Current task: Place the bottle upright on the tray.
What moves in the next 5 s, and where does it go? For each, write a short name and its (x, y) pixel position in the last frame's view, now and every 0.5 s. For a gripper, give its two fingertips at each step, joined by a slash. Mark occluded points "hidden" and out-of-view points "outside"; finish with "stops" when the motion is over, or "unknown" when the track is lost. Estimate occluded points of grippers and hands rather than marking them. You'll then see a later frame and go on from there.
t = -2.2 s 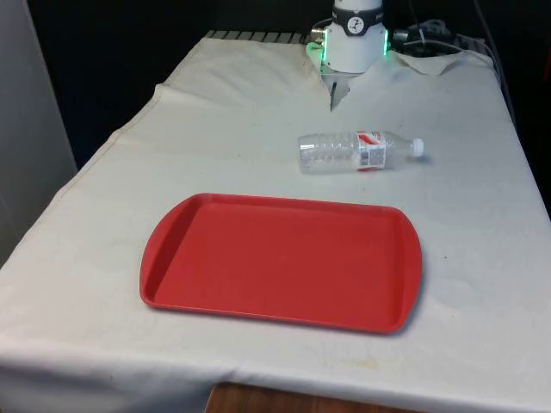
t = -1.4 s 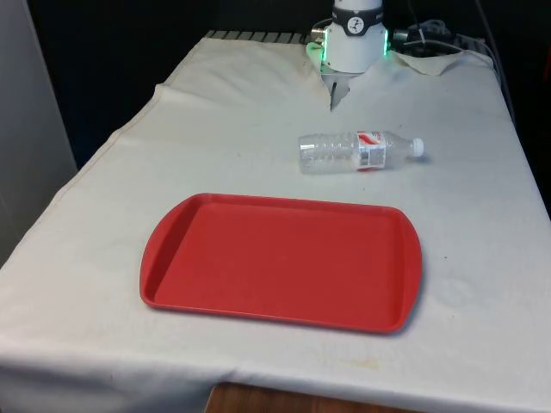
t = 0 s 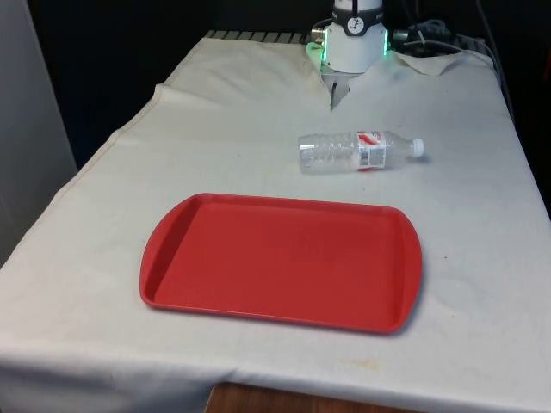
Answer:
black robot gripper: (355, 15)/(418, 15) (362, 28)/(424, 27) (372, 40)/(432, 39) (377, 51)/(436, 50) (368, 64)/(426, 63) (360, 75)/(417, 74) (354, 84)/(410, 83) (352, 88)/(407, 86) (349, 92)/(404, 89) (347, 96)/(400, 91) (347, 98)/(400, 92)

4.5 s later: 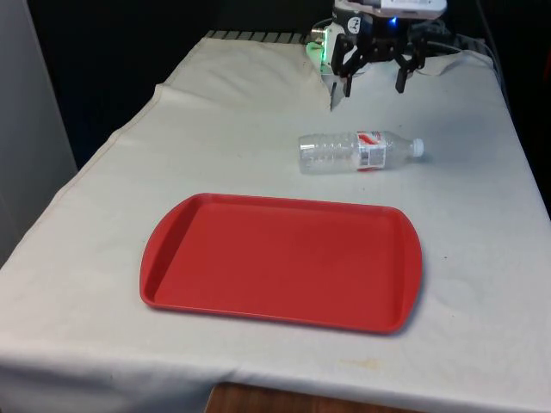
black robot gripper: (347, 96)/(400, 91) (347, 98)/(400, 92) (348, 100)/(399, 94) (349, 104)/(399, 96) (350, 107)/(398, 97) (351, 109)/(396, 97) (353, 113)/(394, 99) (354, 113)/(392, 97) (355, 113)/(390, 96) stops

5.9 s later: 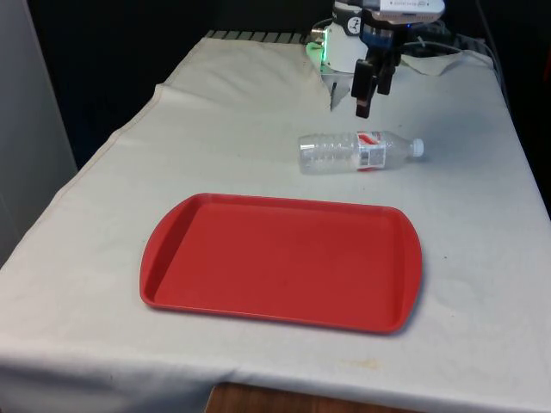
black robot gripper: (362, 115)/(383, 93) (364, 116)/(381, 93) (366, 117)/(379, 93) (369, 118)/(377, 93) (371, 118)/(375, 92) (373, 118)/(372, 92) (376, 119)/(370, 92) (378, 119)/(368, 92) (380, 123)/(367, 96) (381, 128)/(366, 103) (381, 134)/(365, 109)

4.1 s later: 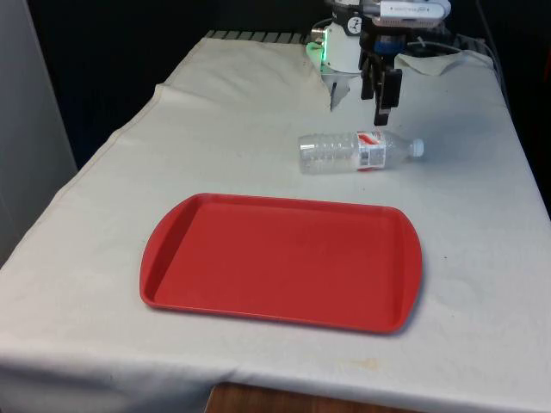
black robot gripper: (381, 124)/(367, 97) (381, 130)/(366, 104) (381, 135)/(365, 111) (379, 138)/(363, 114) (376, 140)/(360, 115) (374, 140)/(358, 115) (373, 140)/(357, 115) (371, 140)/(355, 115) (365, 139)/(349, 115) (367, 138)/(351, 113) (377, 137)/(360, 112)

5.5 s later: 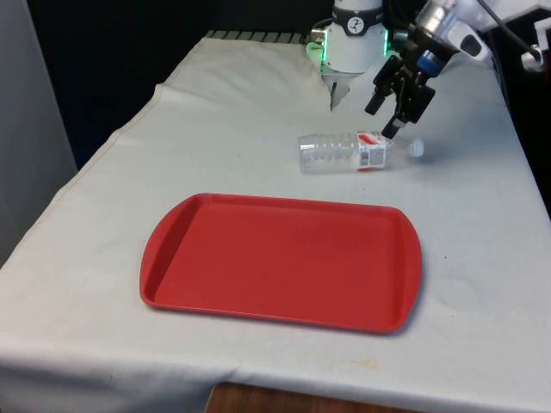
black robot gripper: (387, 136)/(369, 112) (397, 134)/(379, 111) (405, 133)/(387, 110) (398, 134)/(381, 111) (390, 133)/(375, 109) (389, 130)/(373, 108) (389, 129)/(373, 109) (387, 139)/(372, 118) (385, 145)/(371, 123) (380, 148)/(367, 126) (373, 154)/(360, 131)

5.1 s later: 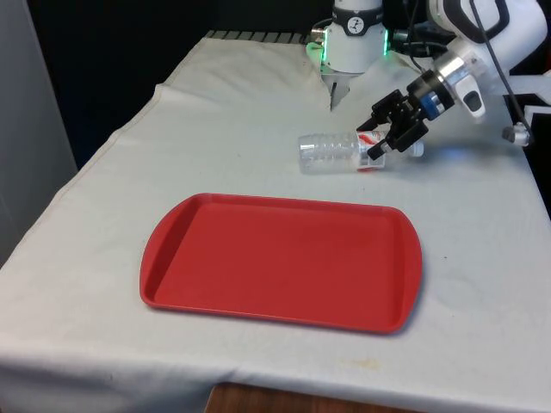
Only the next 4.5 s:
clear plastic bottle: (358, 152) (356, 152) (354, 152) (353, 152) (353, 151) (353, 147) (355, 144) (357, 139) (359, 122) (360, 108)
black robot gripper: (371, 155)/(358, 132) (370, 160)/(358, 136) (369, 163)/(357, 140) (369, 163)/(358, 141) (367, 160)/(359, 142) (365, 154)/(360, 142) (367, 151)/(362, 139) (370, 146)/(365, 134) (373, 129)/(368, 117) (376, 116)/(370, 104)

